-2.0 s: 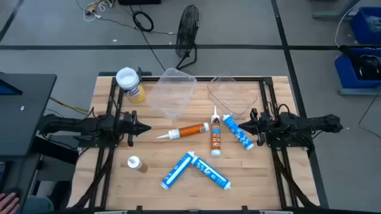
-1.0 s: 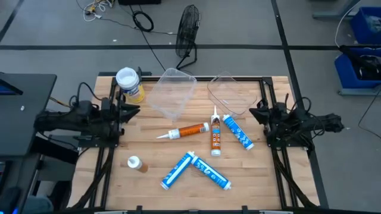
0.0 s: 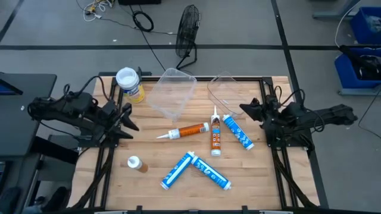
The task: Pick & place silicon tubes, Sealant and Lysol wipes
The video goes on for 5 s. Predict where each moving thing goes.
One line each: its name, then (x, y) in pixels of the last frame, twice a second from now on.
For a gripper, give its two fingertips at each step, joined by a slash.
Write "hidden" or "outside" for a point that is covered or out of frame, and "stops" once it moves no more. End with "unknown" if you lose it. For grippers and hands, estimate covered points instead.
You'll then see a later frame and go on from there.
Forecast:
orange sealant tube with white nozzle: (138, 164) (138, 164) (138, 164) (138, 164) (138, 164) (138, 164) (132, 170) (134, 173) (147, 149) (158, 114) (170, 85)
robot's left gripper: (140, 132)/(134, 139) (132, 147)/(123, 156) (131, 157)/(121, 165) (138, 157)/(129, 165) (138, 157)/(130, 166) (137, 158)/(130, 165) (133, 161)/(131, 163) (133, 162)/(131, 163) (138, 147)/(137, 148) (145, 97)/(145, 99) (168, 75)/(169, 76)
robot's right gripper: (240, 106)/(239, 105) (232, 106)/(232, 105) (226, 106)/(226, 104) (226, 107)/(225, 105) (225, 107)/(225, 106) stops

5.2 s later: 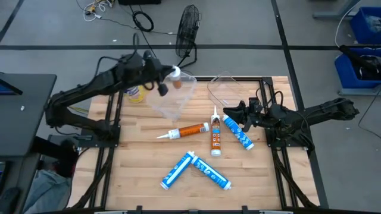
orange sealant tube with white nozzle: (176, 77) (178, 80) (179, 82) (176, 84) stops
robot's left gripper: (175, 68)/(175, 69) (179, 69)/(179, 69) (179, 72)/(179, 73) (177, 74)/(178, 74) (176, 73)/(177, 74) (175, 73)/(176, 74) (173, 74)/(176, 78) (172, 74)/(176, 79) (171, 73)/(175, 79) (165, 71)/(169, 77) (152, 75)/(155, 82)

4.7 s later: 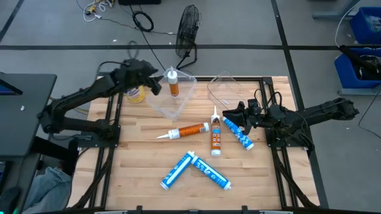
robot's left gripper: (159, 71)/(163, 76) (150, 87)/(150, 94) (149, 123)/(149, 130) (157, 133)/(157, 141) (158, 134)/(160, 140) (159, 133)/(164, 142) (159, 134)/(163, 142) (164, 133)/(167, 141) (164, 136)/(166, 141) (163, 140)/(164, 141) (164, 147)/(164, 148)
robot's right gripper: (223, 114)/(222, 112) (217, 118)/(218, 114) (212, 119)/(213, 116) (213, 121)/(213, 118) (215, 126)/(215, 123) (216, 128)/(217, 125) stops

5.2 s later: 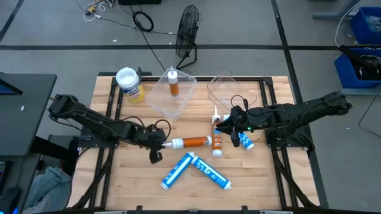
orange sealant tube with white nozzle: (217, 133) (218, 133) (222, 133) (225, 132) stops
robot's left gripper: (164, 146)/(165, 147) (165, 139)/(166, 139) (167, 137)/(167, 137) (166, 136)/(167, 137) (169, 140)/(171, 142) (169, 137)/(171, 140) (169, 137)/(171, 140) (169, 137)/(171, 140) (172, 137)/(174, 141) (177, 134)/(179, 137) (176, 131)/(178, 134)
robot's right gripper: (216, 129)/(217, 126) (216, 129)/(217, 126) (216, 130)/(217, 127) (216, 130)/(217, 127) (213, 139)/(213, 134) (217, 149)/(214, 138) (215, 151)/(214, 141) stops

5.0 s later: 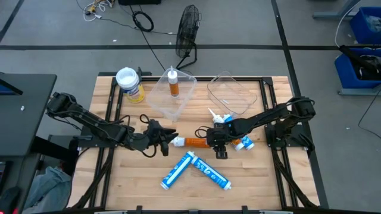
robot's right gripper: (214, 149)/(214, 142) (210, 149)/(211, 141) (210, 149)/(211, 143) (208, 148)/(208, 142) (208, 147)/(209, 138) (204, 145)/(204, 137) (192, 148)/(192, 138) (188, 150)/(188, 139) (189, 150)/(190, 141) (193, 149)/(193, 141) (197, 142)/(198, 134)

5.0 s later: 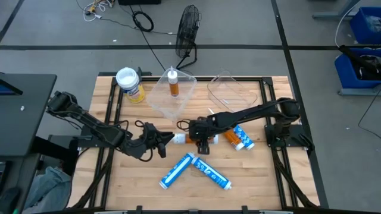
orange sealant tube with white nozzle: (193, 139) (202, 107) (195, 103) (188, 101) (181, 99) (180, 101) (180, 102) (181, 102) (181, 99) (176, 87) (171, 86)
robot's left gripper: (173, 133)/(174, 135) (168, 129)/(169, 132) (169, 101)/(172, 108) (170, 91)/(172, 100) (172, 94)/(171, 106) (176, 88)/(174, 100) (182, 83)/(182, 96) (183, 87)/(183, 95) (183, 83)/(183, 92) (178, 72)/(182, 80) (173, 74)/(179, 81)
robot's right gripper: (197, 143)/(197, 136) (206, 115)/(209, 107) (196, 109)/(197, 100) (183, 112)/(184, 104) (181, 111)/(182, 103) (181, 112)/(182, 104) (181, 112)/(182, 105) (181, 113)/(182, 104) (191, 117)/(192, 105) (227, 101)/(231, 93) (224, 104)/(227, 99)

